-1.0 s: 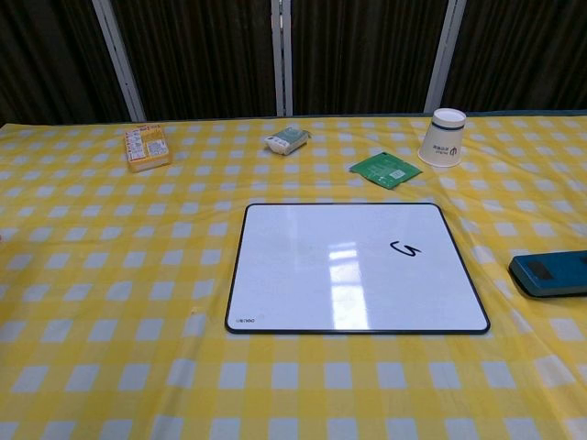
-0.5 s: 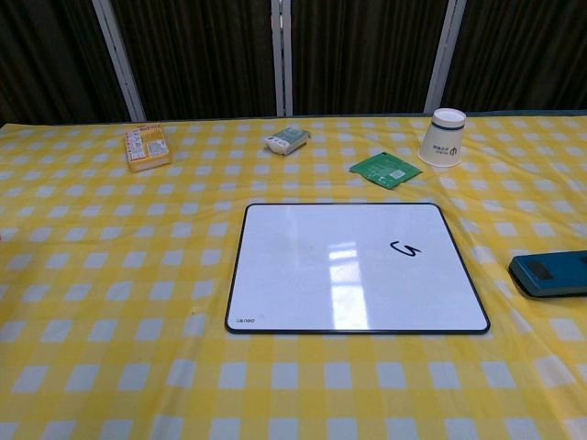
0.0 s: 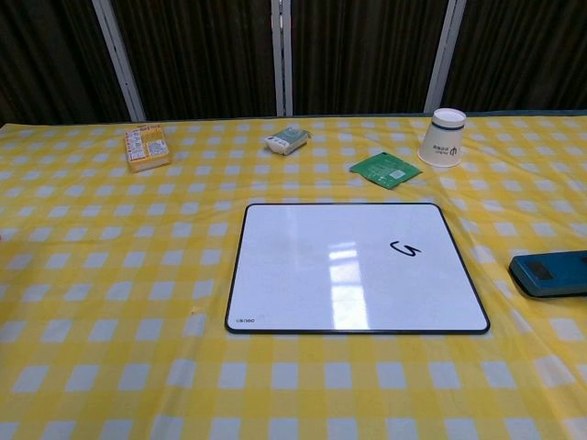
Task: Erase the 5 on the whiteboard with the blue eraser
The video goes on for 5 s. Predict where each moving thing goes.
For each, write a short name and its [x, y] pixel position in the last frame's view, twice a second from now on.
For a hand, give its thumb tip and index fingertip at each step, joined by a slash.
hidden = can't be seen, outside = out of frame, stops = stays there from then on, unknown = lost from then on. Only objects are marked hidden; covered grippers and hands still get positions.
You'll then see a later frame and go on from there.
blue eraser: [559, 274] [559, 274] [559, 274] [557, 274] [557, 274] [544, 263] [496, 220] [408, 211] [349, 234] [348, 249] [407, 229]
right robot hand: outside [585, 291]/[577, 216] [585, 297]/[557, 232] [585, 301]/[544, 251] [576, 296]/[535, 252] [553, 282]/[528, 245] [500, 238]/[484, 200] [407, 228]/[397, 190] [346, 251]/[337, 214] [344, 265]/[336, 230] [404, 244]/[395, 211]

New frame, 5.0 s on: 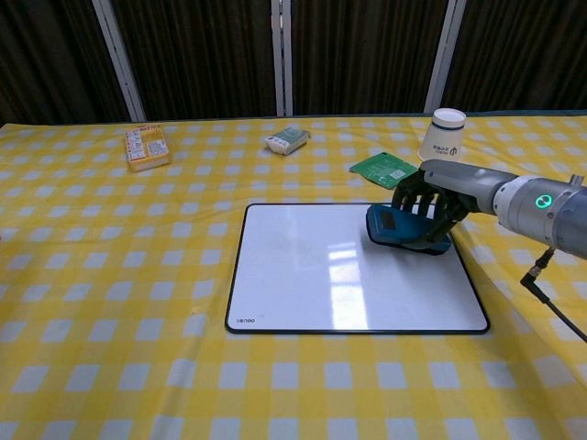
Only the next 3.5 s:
blue eraser: [407, 229] [394, 240] [346, 271] [378, 252] [462, 205] [511, 210] [525, 225] [507, 232]
right robot hand: [404, 244]/[395, 211] [391, 255]/[382, 220] [343, 287]/[331, 251] [375, 268]/[364, 233] [461, 224]/[449, 187] [511, 230]/[497, 192] [526, 244]/[507, 206] [552, 243]/[520, 167]

